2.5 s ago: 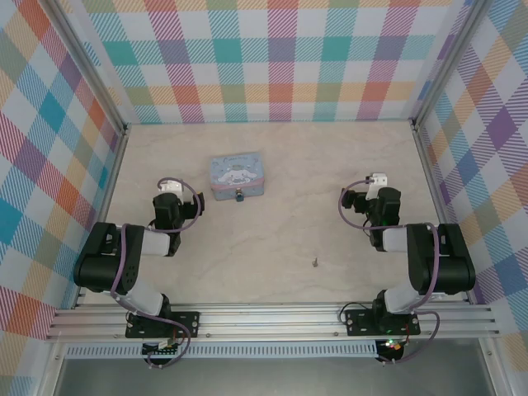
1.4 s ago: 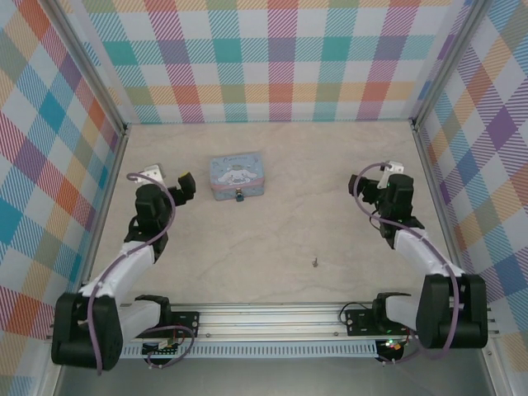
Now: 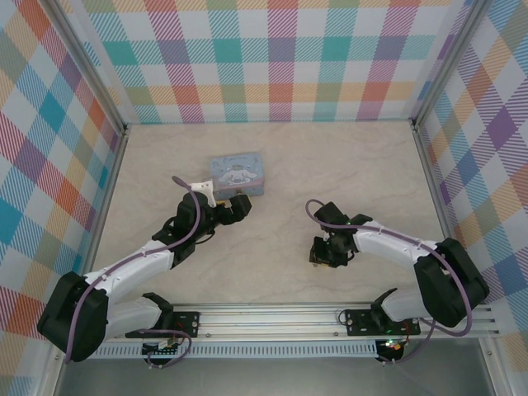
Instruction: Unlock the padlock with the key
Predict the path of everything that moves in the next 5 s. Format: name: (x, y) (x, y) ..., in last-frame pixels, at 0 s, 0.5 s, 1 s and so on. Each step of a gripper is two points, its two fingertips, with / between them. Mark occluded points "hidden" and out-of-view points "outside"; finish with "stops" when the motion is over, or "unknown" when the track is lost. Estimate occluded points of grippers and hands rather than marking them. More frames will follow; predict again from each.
small metal key: (315, 262) (315, 262) (315, 262) hidden hidden (287, 208) (275, 208) (274, 209) (274, 210) (273, 210) (272, 196)
robot's left gripper: (226, 203)/(248, 198) (226, 203)/(248, 198) (225, 202)/(247, 198) (226, 199)/(248, 196) (240, 182)/(256, 189) (256, 185)/(262, 196) (266, 193)/(268, 201) (271, 196)/(273, 203) (273, 198)/(275, 205) (274, 200)/(275, 201) (271, 186)/(271, 186)
robot's right gripper: (313, 261)/(321, 263) (314, 263)/(319, 264) (315, 263)/(316, 263) (316, 256)/(317, 256) (307, 219)/(308, 219) (283, 199)/(283, 199) (276, 206)/(276, 205) (274, 207)/(274, 207) (274, 208)/(274, 208) (273, 208)/(274, 208) (284, 210)/(288, 196)

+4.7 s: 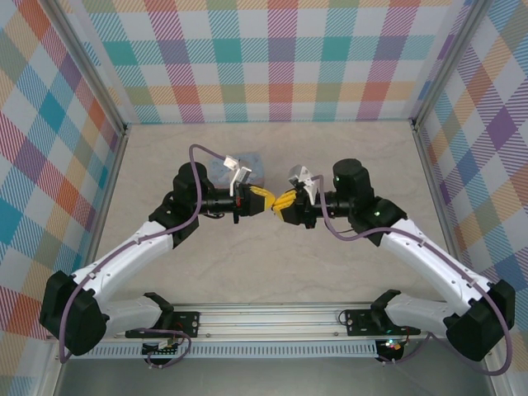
small metal key: (273, 210) (272, 190) (271, 186) (271, 185) (271, 185) (271, 186) (274, 188) (291, 193) (306, 199) (316, 201) (322, 200)
light blue cartoon tin box: (237, 176) (237, 176) (237, 176) (237, 176) (237, 176) (237, 176) (237, 176) (237, 176) (237, 176) (239, 177) (249, 188)
small teal padlock: hidden hidden hidden hidden hidden hidden hidden (239, 196) (239, 196) (240, 197) (244, 207)
robot's left gripper: (274, 199)/(274, 199) (270, 179)/(270, 179) (269, 176)/(269, 176) (269, 176)/(269, 176) (269, 175)/(269, 175) (269, 175)/(271, 176) (265, 177)/(273, 187) (220, 175)/(248, 179) (237, 170)/(263, 174) (249, 174)/(273, 180) (255, 193)/(279, 202)
robot's right gripper: (274, 209)/(276, 204) (281, 204)/(285, 190) (275, 193)/(276, 182) (272, 192)/(273, 185) (271, 190)/(272, 187) (271, 188)/(271, 188) (276, 191)/(276, 191) (293, 198)/(293, 198) (309, 203)/(310, 203) (317, 206)/(317, 206) (330, 201)/(330, 201)

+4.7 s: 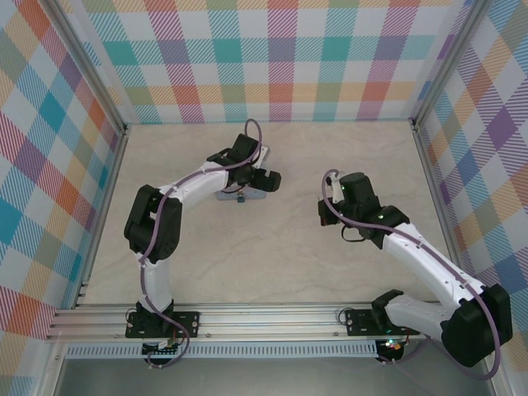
light blue cartoon tin box: (241, 177) (254, 195) (261, 205) stops
small teal padlock: (241, 197) (246, 214) (249, 224) (248, 223) (248, 223) hidden hidden hidden hidden hidden hidden
robot's left gripper: (251, 177)/(275, 184) (258, 203)/(282, 211) (265, 207)/(290, 215) (228, 207)/(251, 210) (233, 226)/(249, 228) (241, 221)/(252, 223) (244, 220)/(254, 222) (246, 220)/(255, 222) (247, 220)/(257, 222) (247, 221)/(257, 223) (252, 223)/(261, 225)

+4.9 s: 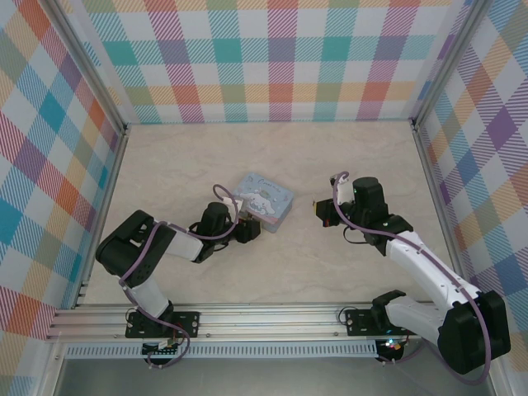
small metal key: (314, 205) (314, 205) (314, 205) (314, 205) (306, 213) (292, 231) (284, 236) (281, 231) (278, 227) stops
robot's left gripper: (252, 223)/(261, 226) (252, 222)/(260, 223) (254, 220)/(261, 221) (255, 220)/(261, 220) (260, 222)/(265, 222) (267, 217)/(271, 216) stops
robot's right gripper: (315, 205)/(316, 205) (315, 204)/(315, 204) (315, 204)/(315, 204) (315, 204)/(315, 204) (314, 212)/(314, 212) (290, 240)/(290, 240) (286, 236)/(286, 235) (282, 232)/(283, 231) (279, 228)/(279, 228) stops

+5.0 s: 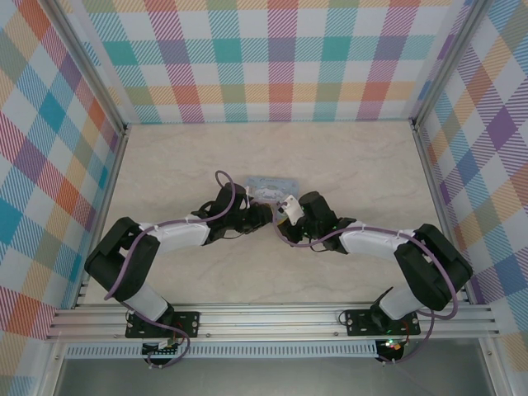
robot's left gripper: (270, 220)/(274, 217) (269, 217)/(273, 215) (266, 220)/(276, 214) (247, 216)/(259, 207) (250, 223)/(257, 214) (257, 227)/(262, 219) (263, 226)/(266, 220) (263, 223)/(265, 218) stops
robot's right gripper: (279, 225)/(279, 225) (275, 221)/(276, 221) (277, 228)/(277, 227) (277, 234)/(278, 234) (274, 237)/(274, 237) (271, 226)/(271, 226) (269, 225)/(270, 225) (270, 225)/(270, 225) (270, 224)/(270, 225) (270, 225)/(270, 225) (272, 226)/(276, 227)

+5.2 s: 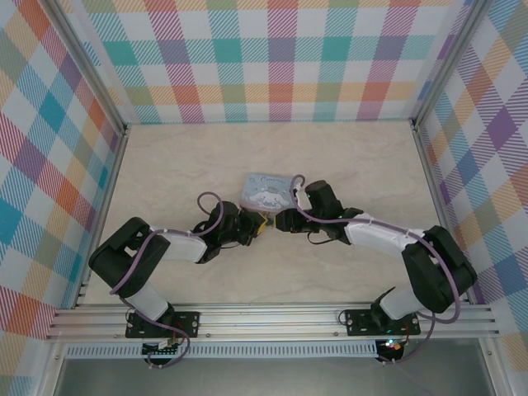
robot's left gripper: (265, 222)/(266, 221) (265, 221)/(266, 221) (266, 221)/(266, 221) (266, 221)/(266, 220) (266, 220)/(266, 220) (265, 220)/(265, 220) (264, 219)/(264, 219) (264, 219)/(264, 219) (260, 221)/(264, 211) (218, 203)/(229, 184) (225, 192)/(245, 177)
robot's right gripper: (275, 222)/(282, 222) (280, 228)/(291, 214) (279, 238)/(285, 221) (275, 236)/(278, 227) (272, 232)/(275, 225) (271, 228)/(273, 225) (272, 225)/(272, 224) (271, 226)/(272, 226) (276, 227)/(276, 227) (279, 230)/(279, 229) (280, 227)/(281, 227)

